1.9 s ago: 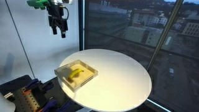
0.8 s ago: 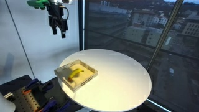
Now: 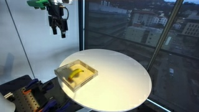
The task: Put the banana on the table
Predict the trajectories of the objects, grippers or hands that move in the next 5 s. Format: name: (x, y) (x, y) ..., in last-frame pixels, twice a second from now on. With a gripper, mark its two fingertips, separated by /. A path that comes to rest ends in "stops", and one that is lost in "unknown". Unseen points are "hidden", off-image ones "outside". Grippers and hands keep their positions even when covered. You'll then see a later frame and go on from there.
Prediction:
gripper: (63, 38)/(55, 35) (63, 39)/(55, 35) (64, 39)/(57, 36) (68, 40)/(60, 36) (71, 42)/(64, 38) (72, 44)/(66, 40) (73, 46)/(67, 42) (75, 48)/(69, 44) (77, 50)/(70, 46) (76, 53)/(70, 49) (75, 57)/(69, 53)

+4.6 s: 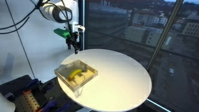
gripper: (76, 54)/(70, 50) (76, 58)/(70, 53) (77, 61)/(71, 57) (76, 63)/(70, 59) (75, 64)/(70, 60) (75, 64)/(70, 60) (76, 65)/(70, 61) (76, 65)/(70, 61) (76, 67)/(70, 63) (77, 68)/(72, 65) (78, 70)/(73, 66)

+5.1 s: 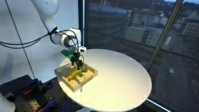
yellow banana: (75, 73) (75, 73) (75, 73) (75, 73) (75, 73) (75, 73) (75, 73) (75, 74) (73, 74) (73, 71) (74, 69)
gripper: (78, 70)/(73, 66) (78, 71)/(73, 67) (78, 73)/(73, 69) (79, 74)/(73, 70) (78, 73)/(73, 70) (78, 74)/(73, 70) (78, 74)/(73, 71) (77, 75)/(74, 72) (75, 75)/(73, 74) (75, 73)/(73, 71) (76, 70)/(73, 69)

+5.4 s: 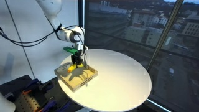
yellow banana: (76, 67) (78, 64) (80, 61) (82, 60) (84, 61) (87, 63) (88, 64) (90, 66) (90, 66) (93, 67) (96, 68)
gripper: (77, 68)/(74, 67) (80, 65)/(77, 64) (82, 62)/(80, 61) (84, 61)/(82, 60) (87, 62)/(84, 60) (90, 64)/(87, 62) (92, 67)/(90, 65) (93, 68)/(90, 66) (93, 68)/(90, 66) (94, 68)/(92, 66) (99, 69)/(97, 66)

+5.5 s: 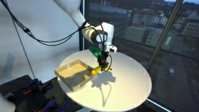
yellow banana: (100, 69) (102, 71) (103, 73) (104, 76) (104, 80) (104, 84) (104, 86) stops
gripper: (102, 71)/(100, 68) (104, 73)/(102, 70) (105, 75)/(103, 72) (105, 78)/(103, 75) (105, 82)/(103, 79) (105, 86)/(104, 83) (106, 88)/(104, 85) (107, 89)/(104, 83) (108, 89)/(104, 81) (110, 85)/(106, 78) (112, 82)/(108, 75)

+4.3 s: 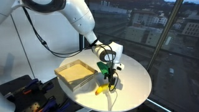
gripper: (109, 87)/(105, 80) (112, 83)/(107, 76) (112, 80)/(108, 74) (112, 76)/(108, 69) (110, 71)/(105, 65) (107, 70)/(101, 64) (104, 68)/(98, 63) (99, 66)/(93, 61) (96, 63)/(90, 58) (94, 61)/(88, 57) (91, 59)/(85, 55)

